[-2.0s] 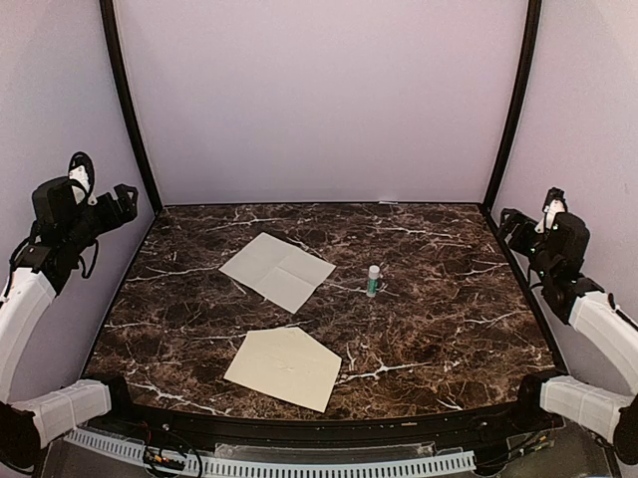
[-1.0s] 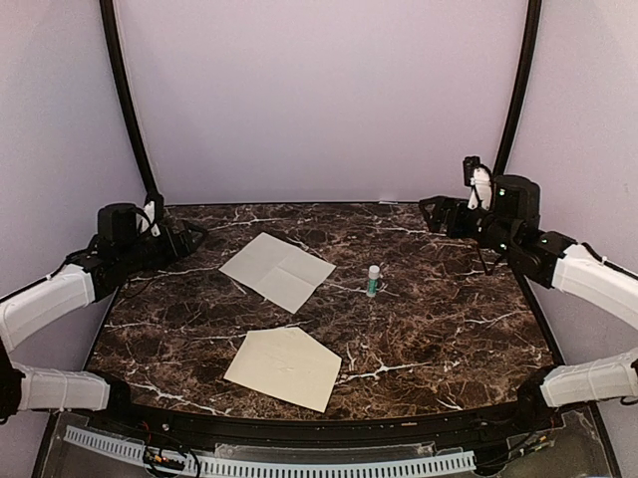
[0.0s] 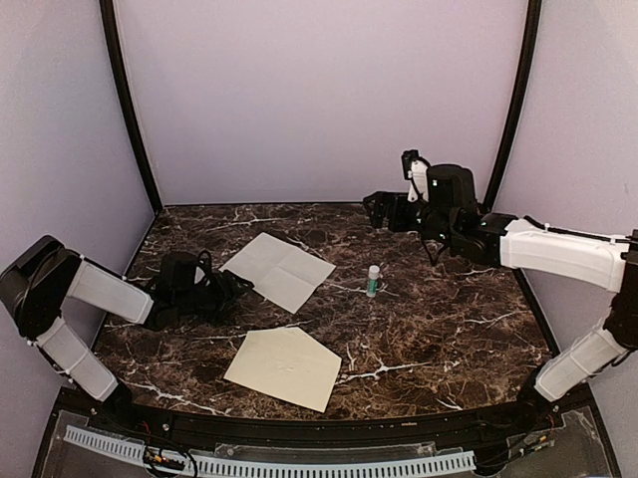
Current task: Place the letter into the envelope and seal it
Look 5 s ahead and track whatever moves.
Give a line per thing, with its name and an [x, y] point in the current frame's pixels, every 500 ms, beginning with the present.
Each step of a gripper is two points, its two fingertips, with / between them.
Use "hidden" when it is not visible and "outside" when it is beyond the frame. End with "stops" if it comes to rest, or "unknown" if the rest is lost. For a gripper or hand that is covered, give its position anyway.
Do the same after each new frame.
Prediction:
creased white letter sheet: [277, 271] [277, 271] [277, 271] [280, 270] [282, 267] [280, 261] [272, 261] [262, 274] [286, 292] stops
robot's left gripper: [239, 303]/[252, 285] [246, 296]/[256, 281] [250, 292]/[258, 279] [252, 287]/[259, 276] [254, 280]/[257, 275] [255, 267]/[255, 267] [239, 209]/[240, 209] [238, 198]/[238, 197] [221, 228]/[232, 222] [237, 271]/[252, 261] [252, 274]/[269, 267]
robot's right gripper: [364, 201]/[402, 201] [375, 195]/[413, 197] [381, 190]/[419, 193] [388, 184]/[427, 188] [389, 185]/[427, 189] [390, 186]/[429, 190] [383, 184]/[421, 185] [336, 182]/[375, 177] [303, 213]/[342, 207] [305, 250]/[342, 253] [300, 290]/[337, 299]

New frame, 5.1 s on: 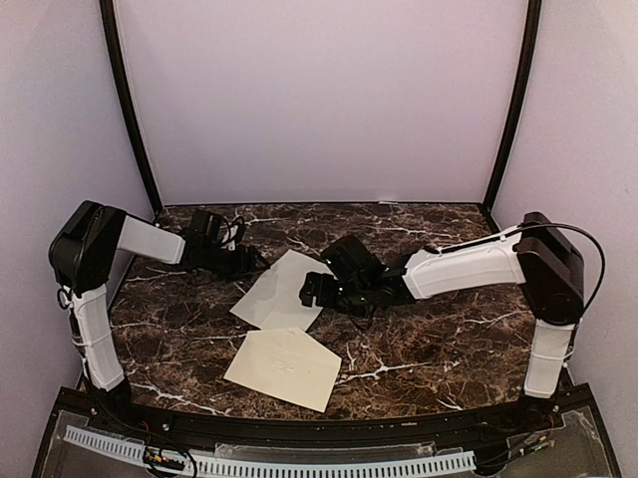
robot's left gripper: [252, 273]/[269, 266] [257, 273]/[274, 266] [261, 276]/[277, 270] [265, 283]/[279, 275] [264, 290]/[276, 282] [267, 290]/[276, 282] [258, 273]/[274, 263] [248, 293]/[270, 288] [254, 297]/[269, 291] [256, 288]/[261, 286] [257, 285]/[258, 285]
robot's right gripper: [301, 294]/[338, 302] [298, 301]/[334, 309] [295, 297]/[330, 307] [293, 292]/[326, 303] [291, 292]/[324, 303] [284, 290]/[316, 299] [283, 289]/[315, 298] [283, 290]/[316, 298] [283, 290]/[316, 299] [285, 292]/[317, 300] [288, 293]/[321, 302]

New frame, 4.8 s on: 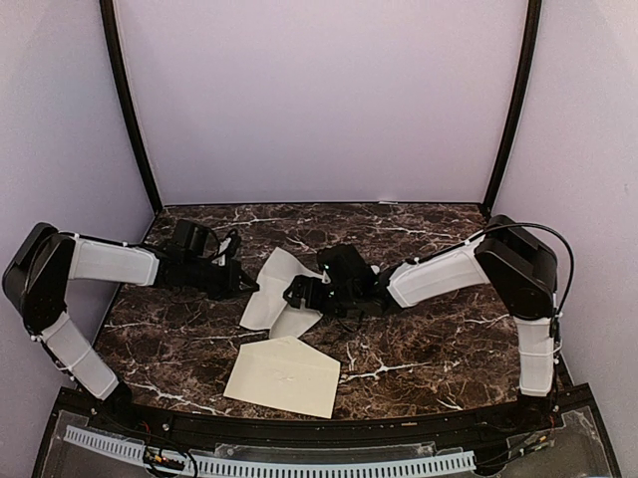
creased white letter sheet: [284, 293] [284, 288] [295, 296] [296, 297] [296, 297] [296, 297] [297, 298] [299, 298] [301, 298] [303, 298] [303, 305]
robot's left gripper: [257, 288]/[258, 288] [253, 264]/[254, 263] [241, 228]/[245, 227] [249, 259]/[263, 252] [263, 271]/[279, 265] [270, 268]/[285, 263] [276, 274]/[290, 268] [277, 278]/[290, 272] [279, 287]/[289, 279] [280, 295]/[292, 286] [277, 297]/[289, 289]
robot's right gripper: [286, 294]/[318, 302] [290, 265]/[323, 276] [310, 228]/[343, 241] [302, 273]/[336, 285] [305, 304]/[338, 316] [302, 307]/[335, 319] [296, 303]/[328, 316] [295, 300]/[326, 313] [295, 299]/[326, 312] [295, 299]/[326, 312] [299, 294]/[331, 307]

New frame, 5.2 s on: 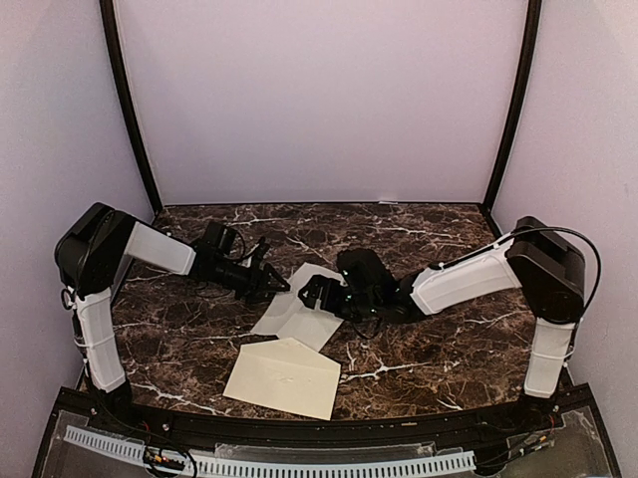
creased white letter sheet: [303, 308] [306, 311] [306, 311] [307, 309] [308, 306] [308, 305] [308, 303] [309, 291] [302, 264] [294, 262] [292, 282]
robot's left gripper: [276, 297]/[289, 288] [275, 297]/[288, 289] [274, 297]/[286, 289] [273, 295]/[286, 288] [282, 300]/[291, 293] [286, 297]/[291, 292] [286, 293]/[288, 291] [285, 277]/[285, 276] [270, 248]/[271, 248] [264, 240]/[264, 240] [262, 259]/[263, 259]
robot's right gripper: [301, 292]/[334, 305] [311, 282]/[347, 294] [306, 289]/[345, 298] [315, 308]/[353, 319] [310, 305]/[346, 318] [308, 304]/[343, 318] [309, 304]/[343, 318] [313, 293]/[348, 307] [303, 259]/[340, 271] [299, 233]/[333, 218] [282, 275]/[303, 247]

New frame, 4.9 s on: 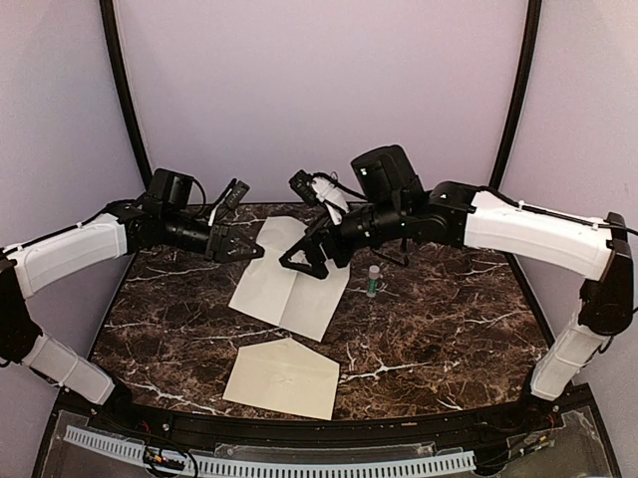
creased white letter sheet: [292, 278] [290, 293] [289, 303] [294, 301] [298, 305] [297, 297] [292, 297] [295, 298] [304, 298] [303, 291] [302, 293]
robot's left gripper: [262, 253]/[263, 253] [263, 260]/[263, 260] [264, 261]/[264, 261] [264, 261]/[264, 262] [248, 232]/[250, 234] [260, 237]/[261, 249] [273, 242]/[272, 254] [277, 255]/[277, 257] [245, 228]/[254, 236] [243, 274]/[245, 272] [245, 278]/[248, 276]
robot's right gripper: [282, 261]/[306, 234] [283, 289]/[301, 260] [286, 287]/[296, 270] [291, 282]/[291, 282] [304, 289]/[304, 288] [301, 274]/[301, 274] [297, 273]/[297, 273] [298, 275]/[298, 275] [307, 277]/[307, 277] stops

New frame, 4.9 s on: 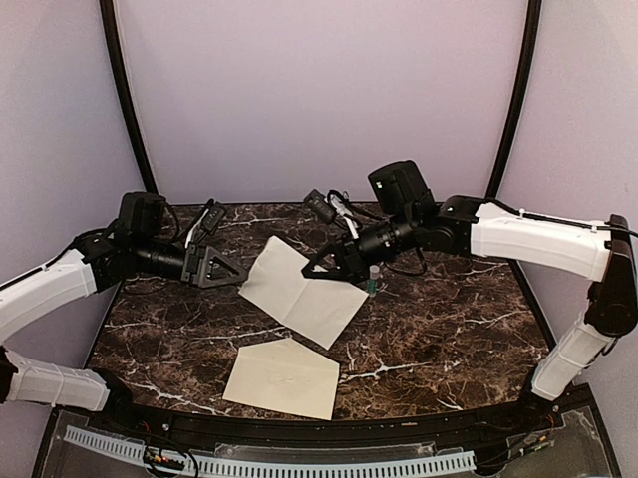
robot's left gripper: [244, 278]/[247, 276] [249, 280]/[253, 280] [248, 271]/[253, 272] [252, 278]/[253, 278] [261, 272]/[260, 270] [249, 266]/[255, 264] [231, 278]/[241, 278] [237, 286]/[241, 285] [236, 282]/[241, 282] [239, 282]/[243, 282] [241, 286]/[244, 286]

